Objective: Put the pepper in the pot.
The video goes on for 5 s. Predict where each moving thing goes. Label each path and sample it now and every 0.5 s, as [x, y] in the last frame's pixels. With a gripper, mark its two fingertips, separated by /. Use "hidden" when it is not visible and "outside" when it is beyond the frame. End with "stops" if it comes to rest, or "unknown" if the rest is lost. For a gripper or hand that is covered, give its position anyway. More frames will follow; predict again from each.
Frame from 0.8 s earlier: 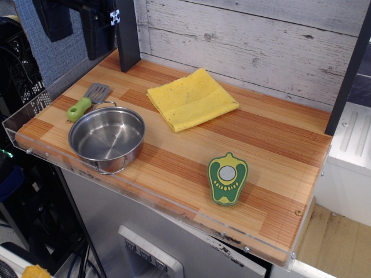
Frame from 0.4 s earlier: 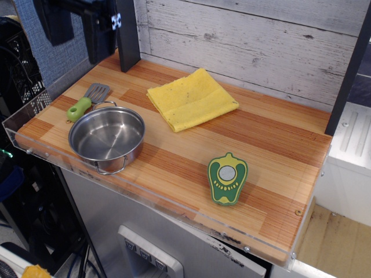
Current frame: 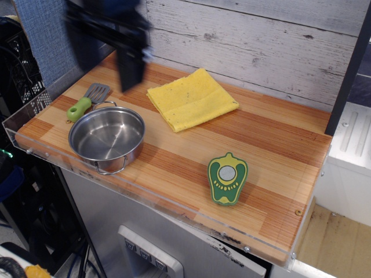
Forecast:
green toy pepper half: [228, 179] [228, 179] [228, 179] [227, 179] [226, 180] [224, 180] [224, 157] [225, 129] [157, 94] [91, 93] [80, 110]
black robot gripper: [89, 68]/[132, 89] [129, 110]/[174, 130] [170, 151]/[216, 171] [202, 185]/[250, 203] [201, 185]/[246, 204] [200, 185]/[243, 204] [204, 163]/[240, 179] [210, 136]/[238, 149] [146, 100]/[173, 111] [81, 99]/[108, 109] [70, 117]/[94, 127]

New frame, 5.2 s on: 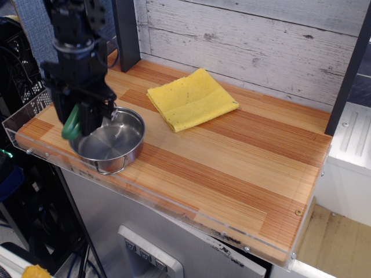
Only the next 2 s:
green toy pepper half: [76, 117] [87, 131] [104, 145] stops
steel pot with two handles: [107, 138] [101, 136] stops
black robot gripper: [66, 124]/[89, 134] [76, 138]/[100, 148] [89, 143]/[115, 156] [92, 107]/[125, 122] [94, 72]/[135, 89]

